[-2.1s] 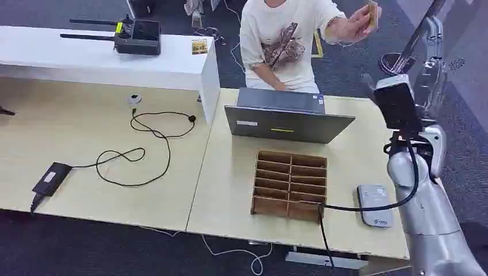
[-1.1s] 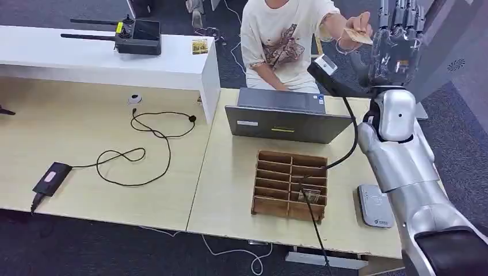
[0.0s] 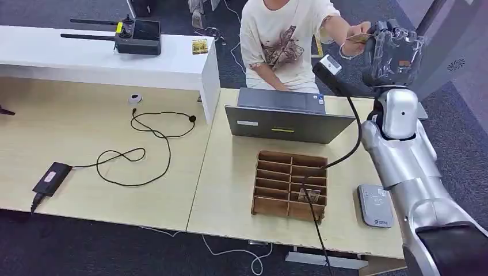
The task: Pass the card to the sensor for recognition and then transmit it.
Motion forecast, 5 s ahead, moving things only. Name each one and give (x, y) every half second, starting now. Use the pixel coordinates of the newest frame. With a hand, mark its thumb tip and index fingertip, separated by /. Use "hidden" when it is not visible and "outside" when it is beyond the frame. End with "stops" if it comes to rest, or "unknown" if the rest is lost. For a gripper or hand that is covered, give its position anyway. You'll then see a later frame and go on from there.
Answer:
yellow picture card: (364, 37) (380, 33) (417, 52) (423, 90) (419, 132) (411, 157) (400, 172) (390, 187) (381, 186) (372, 185) (371, 188)
robot hand: (370, 40)/(372, 30) (393, 38)/(399, 28) (433, 58)/(441, 49) (439, 93)/(443, 85) (434, 131)/(434, 122) (425, 154)/(423, 146) (413, 168)/(410, 160) (400, 181)/(396, 175) (390, 180)/(387, 173) (381, 178)/(377, 172) (378, 180)/(375, 174)
human hand on the right: (359, 40)/(364, 30) (325, 41)/(321, 37) (303, 81)/(302, 85) (300, 91)/(300, 97) stops

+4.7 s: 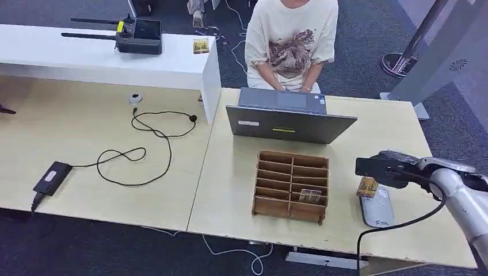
yellow picture card: (369, 185) (372, 190) (375, 195) (380, 200) (386, 204) (390, 195) (393, 178) (396, 150) (393, 110) (384, 70) (373, 49)
robot hand: (377, 178)/(374, 172) (378, 182)/(375, 176) (380, 187)/(377, 180) (383, 191)/(380, 184) (388, 195)/(384, 188) (392, 185)/(388, 179) (396, 169)/(392, 163) (399, 141)/(396, 134) (398, 103)/(396, 95) (391, 66)/(390, 56) (381, 46)/(380, 37)
human hand on the right: (301, 91)/(300, 97) (301, 91)/(300, 97) (301, 91)/(300, 97) (301, 91)/(300, 97) (301, 91)/(300, 97) (301, 91)/(300, 97) (302, 90)/(301, 97) (316, 88)/(319, 97) (348, 82)/(357, 99) (362, 74)/(372, 91) (344, 73)/(349, 86)

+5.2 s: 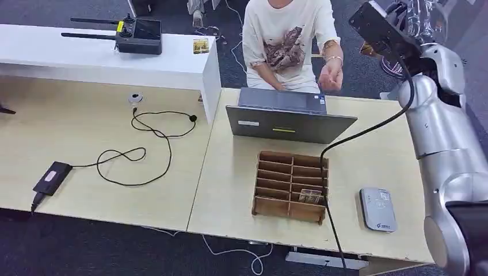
yellow picture card: (371, 46) (366, 43) hidden (348, 38) hidden hidden hidden hidden hidden hidden hidden
robot hand: (379, 43)/(378, 34) (371, 40)/(371, 30) (363, 34)/(371, 20) (372, 30)/(407, 3) (393, 45)/(453, 13) (407, 125)/(439, 82) (401, 183)/(423, 144) (384, 199)/(432, 176) (381, 202)/(436, 174) (378, 205)/(439, 173) (373, 208)/(432, 171)
human hand on the right: (336, 75)/(338, 89) (364, 50)/(381, 59) (357, 45)/(371, 54) (341, 51)/(349, 52) (311, 78)/(315, 83) (301, 90)/(302, 97) stops

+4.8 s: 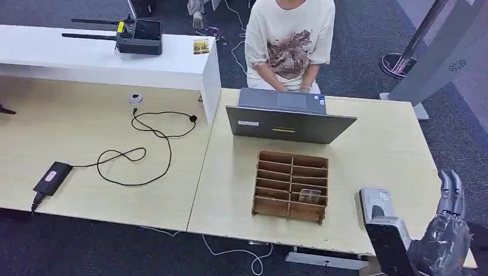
robot hand: (377, 207)/(441, 172) (367, 210)/(418, 171) (354, 209)/(393, 168) (337, 199)/(367, 160) (320, 190)/(340, 152) (319, 189)/(328, 169) (315, 192)/(318, 179) (312, 194)/(315, 183) (310, 197)/(313, 188) (309, 195)/(312, 181) (307, 193)/(310, 179)

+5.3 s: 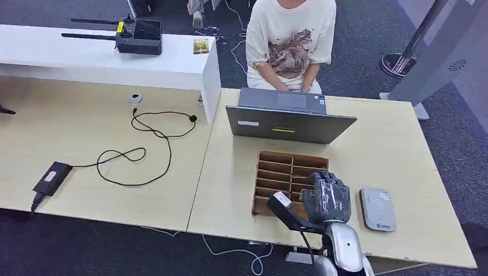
yellow picture card: (310, 196) (310, 196) (310, 196) (310, 196) (310, 196) hidden (312, 194) (311, 195) (311, 192) (312, 189) (315, 186)
robot hand: (306, 192)/(309, 178) (304, 191)/(307, 182) (304, 192)/(307, 185) (307, 194)/(308, 187) (308, 194)/(310, 188) (308, 194)/(310, 188) (310, 197)/(311, 190) (307, 197)/(310, 191) (313, 195)/(315, 188) (318, 192)/(320, 186) (322, 191)/(323, 185)

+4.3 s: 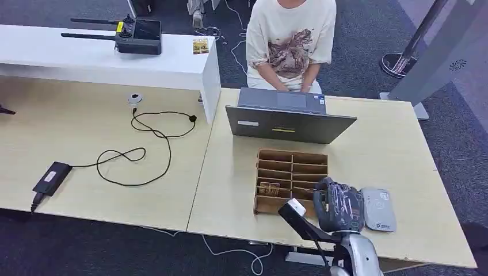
yellow picture card: (311, 191) (314, 187) (317, 184) (312, 177) (295, 161) (309, 123) hidden hidden (307, 35) hidden hidden
robot hand: (317, 193)/(319, 186) (320, 192)/(322, 185) (324, 191)/(325, 184) (320, 186)/(320, 180) (306, 174)/(305, 167) (317, 129)/(317, 122) (319, 79)/(319, 72) (320, 29)/(320, 21) (314, 27)/(316, 19) (318, 36)/(322, 30) (319, 38)/(327, 28)
human hand on the right: (301, 91)/(300, 98) (301, 91)/(300, 98) (301, 91)/(300, 98) (301, 91)/(300, 98) (301, 91)/(300, 98) (301, 91)/(300, 98) (301, 91)/(300, 98) (301, 91)/(300, 98) (304, 69)/(300, 76) (311, 47)/(311, 54) (314, 41)/(317, 48)

